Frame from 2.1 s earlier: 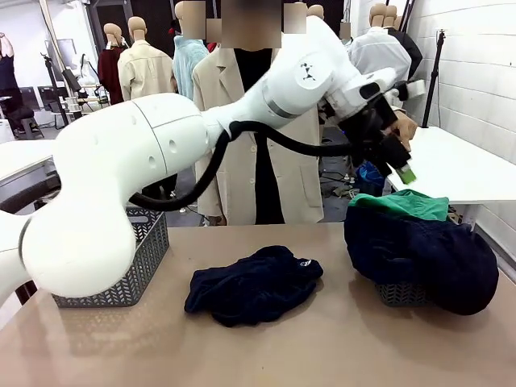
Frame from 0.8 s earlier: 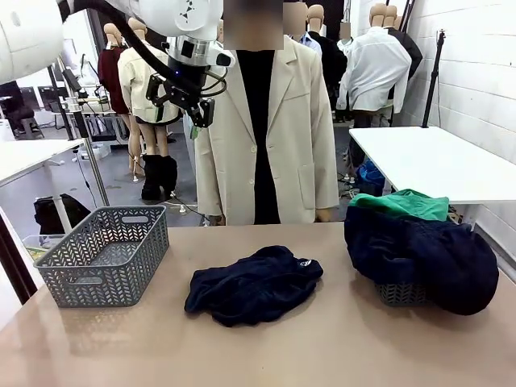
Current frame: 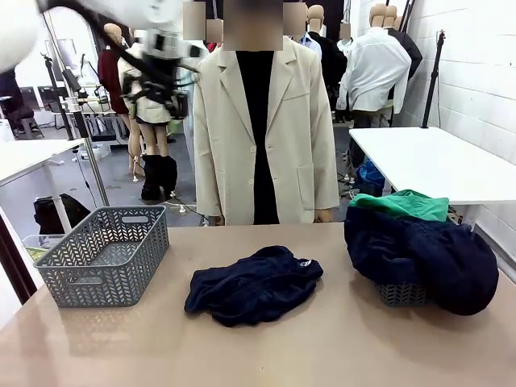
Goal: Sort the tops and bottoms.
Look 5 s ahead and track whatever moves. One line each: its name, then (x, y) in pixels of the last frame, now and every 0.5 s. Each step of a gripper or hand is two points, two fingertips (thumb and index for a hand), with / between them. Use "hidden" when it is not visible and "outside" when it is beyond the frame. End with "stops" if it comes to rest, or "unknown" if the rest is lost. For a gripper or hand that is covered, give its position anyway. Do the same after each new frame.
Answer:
robot's left gripper: (166, 132)/(132, 120) (75, 177)/(34, 175) (60, 188)/(17, 190) (65, 191)/(23, 192) stops
robot's right gripper: outside outside outside outside (416, 119)/(374, 129) (339, 207)/(310, 225) (333, 211)/(305, 230) (330, 210)/(303, 230) (302, 236)/(287, 258) (286, 251)/(279, 276) (283, 254)/(275, 281)

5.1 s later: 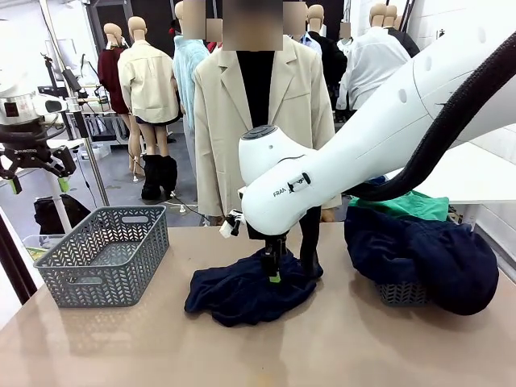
navy shorts with white label: (254, 286) (254, 286) (254, 286) (254, 286) (254, 285) (253, 285) (257, 254) (265, 208) (274, 184) (271, 178) (269, 179)
hand on the right: (319, 219)/(327, 227) (319, 219)/(327, 227) (320, 219)/(327, 227) (320, 219)/(327, 227) (320, 219)/(327, 227) (320, 219)/(327, 227) (320, 219)/(327, 227) (319, 219)/(327, 227) (320, 220)/(328, 227) (347, 206)/(357, 211) (398, 148)/(409, 152)
robot's right gripper: (283, 253)/(275, 280) (277, 262)/(272, 289) (270, 268)/(269, 293) (270, 271)/(269, 292) (270, 278)/(270, 285) (267, 282)/(267, 283) (261, 236)/(261, 237) (268, 148)/(267, 150) (274, 113)/(272, 115) stops

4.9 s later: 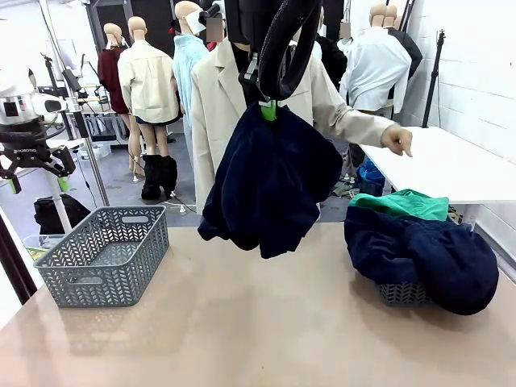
navy shorts with white label: (269, 179) (267, 180) (267, 179) (284, 164) (359, 122) (410, 144) (436, 157) (429, 164) (424, 182) (421, 192) (421, 195)
hand on the left: (218, 225)/(212, 232) (203, 226)/(197, 233) (202, 227)/(196, 234) (205, 225)/(198, 233) (219, 224)/(212, 231) stops
hand on the right: (400, 152)/(411, 156) (390, 129)/(399, 135) (381, 133)/(392, 139) (381, 133)/(392, 139) (383, 134)/(394, 141) (389, 134)/(399, 142) (393, 134)/(402, 142) (392, 135)/(402, 144) (391, 137)/(400, 146) stops
robot's right gripper: (271, 116)/(269, 117) (271, 116)/(269, 117) (271, 116)/(269, 117) (284, 99)/(282, 101) (381, 44)/(379, 46) (443, 72)/(440, 73) (445, 106)/(442, 106) (444, 102)/(441, 102) (442, 137)/(439, 138) (439, 143)/(428, 143) (460, 120)/(426, 121)

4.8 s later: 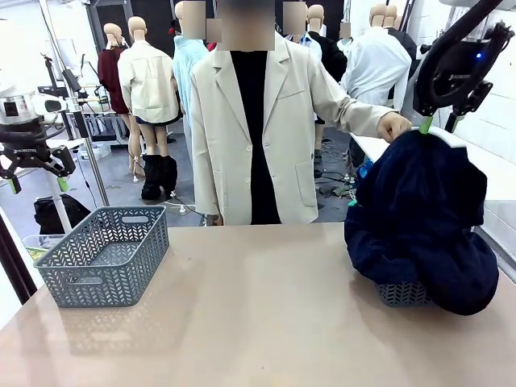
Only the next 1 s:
navy shorts with white label: (421, 190) (421, 202) (421, 214)
robot's right gripper: (451, 130)/(425, 130) (469, 112)/(426, 113) (471, 112)/(427, 112)

